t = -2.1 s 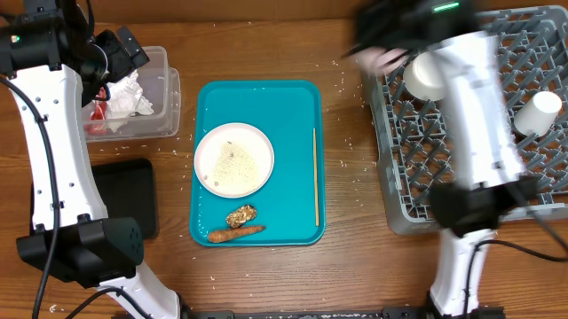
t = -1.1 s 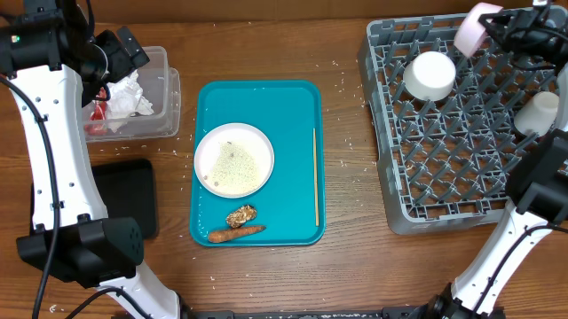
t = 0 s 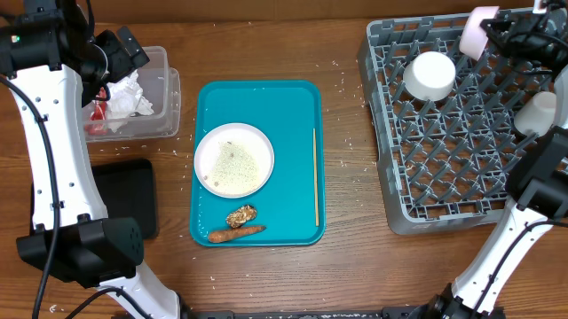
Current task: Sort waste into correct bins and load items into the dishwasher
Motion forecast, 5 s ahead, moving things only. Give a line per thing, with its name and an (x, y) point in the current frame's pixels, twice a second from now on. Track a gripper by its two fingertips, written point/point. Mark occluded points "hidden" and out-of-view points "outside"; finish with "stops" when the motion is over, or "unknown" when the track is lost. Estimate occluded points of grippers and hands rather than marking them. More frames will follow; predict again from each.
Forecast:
pink bowl: (477, 33) (490, 52) (496, 69) (496, 69) (496, 69) (496, 69) (496, 69) (496, 69) (496, 69) (496, 69) hidden
wooden chopstick: (315, 177) (315, 177) (315, 177) (315, 177) (315, 177) (313, 177) (311, 177) (306, 166) (343, 90) (388, 77) hidden
robot's right gripper: (485, 23)/(485, 24) (519, 40)/(519, 46) outside (419, 43)/(447, 56) (301, 147)/(326, 143) (304, 176)/(323, 174) (304, 176)/(321, 175) (312, 170)/(312, 170) (381, 50)/(381, 50) (408, 60)/(415, 59) (394, 78)/(415, 78)

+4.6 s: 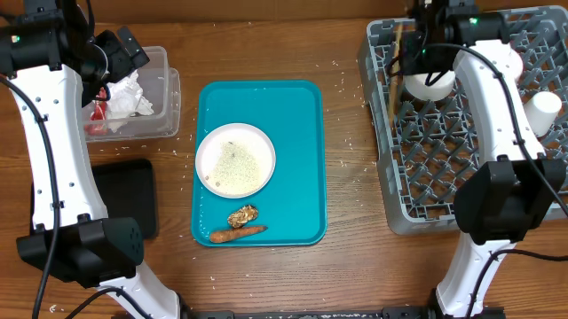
white plate: (235, 160) (235, 160) (235, 160) (235, 160) (235, 160) (235, 160) (235, 160) (235, 160) (235, 161) (235, 161) (222, 153)
pile of rice: (235, 167) (235, 167) (235, 167) (235, 167) (235, 167) (235, 167) (235, 167) (235, 167) (235, 168) (235, 169) (222, 161)
robot's left gripper: (101, 88)/(142, 58) (101, 88)/(142, 58) (107, 90)/(146, 59) (170, 103)/(207, 79) (254, 136)/(299, 130) (256, 151)/(293, 143) (264, 155)/(287, 152) (271, 154)/(281, 153) (272, 158)/(276, 157) (271, 166)/(271, 166) (270, 150)/(270, 150)
robot's right gripper: (403, 66)/(416, 64) (392, 76)/(414, 75) (304, 85)/(343, 76) (316, 66)/(359, 56) (405, 32)/(451, 36) stops

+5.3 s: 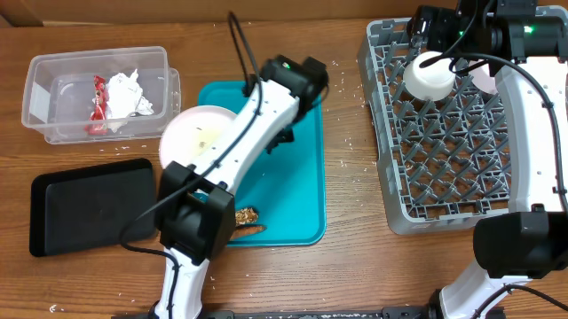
white plate: (202, 147) (149, 154) (112, 161) (106, 167) (111, 172) (113, 175) (116, 177) (117, 173) (117, 169) (113, 166) (110, 163)
pile of rice: (203, 155) (150, 161) (112, 168) (104, 179) (107, 191) (109, 196) (108, 202) (110, 205) stops
robot's left gripper: (250, 144)/(250, 144) (184, 138)/(185, 138) (137, 135)/(137, 135) (134, 130)/(135, 130) (129, 136)/(129, 135) (123, 136)/(123, 136) (118, 137)/(118, 136) (115, 136)/(116, 136) (109, 135)/(109, 135) (100, 134)/(100, 133) (93, 132)/(93, 132)

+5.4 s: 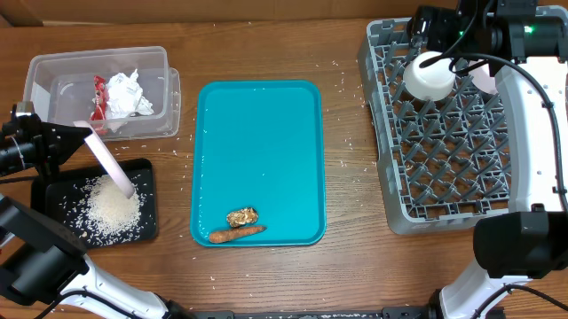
white plate: (106, 160) (160, 152) (216, 140) (261, 128) (258, 136) stops
brown food scrap: (242, 217) (242, 217) (242, 217) (242, 217) (242, 217) (242, 217) (242, 217) (242, 217) (242, 217) (244, 219) (230, 208)
robot's left gripper: (91, 131)/(91, 131) (138, 121)/(139, 121) (240, 117)/(240, 117) (299, 123)/(300, 123) (277, 139)/(312, 138) (239, 155)/(283, 153) (227, 187)/(270, 181) (225, 222)/(267, 212) (225, 227)/(265, 215) (232, 226)/(262, 217) (221, 227)/(250, 217)

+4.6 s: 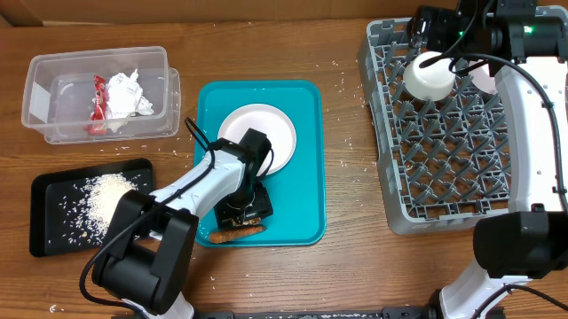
brown food scrap: (244, 219) (226, 206) (214, 193) (202, 181) stops
robot's left gripper: (232, 226)/(261, 218) (214, 219)/(243, 207) (135, 200)/(160, 176) (148, 192)/(174, 169) (188, 189)/(221, 176) (187, 180)/(218, 171) (198, 182)/(226, 176) (194, 181)/(223, 176) (194, 183)/(222, 178) (195, 182)/(222, 178) (200, 184)/(226, 179)

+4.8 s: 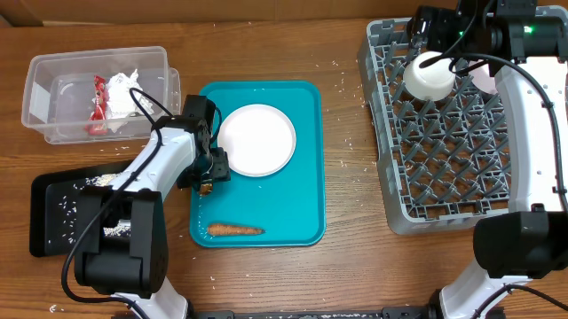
robot's left gripper: (196, 182)/(223, 178) (201, 190)/(227, 186) (201, 184)/(224, 179) (204, 187)/(217, 184) (193, 174)/(209, 170) (140, 170)/(154, 161) (195, 165)/(213, 157) (197, 174)/(218, 169) (200, 181)/(222, 178) (208, 182)/(222, 180) (200, 185)/(215, 181)

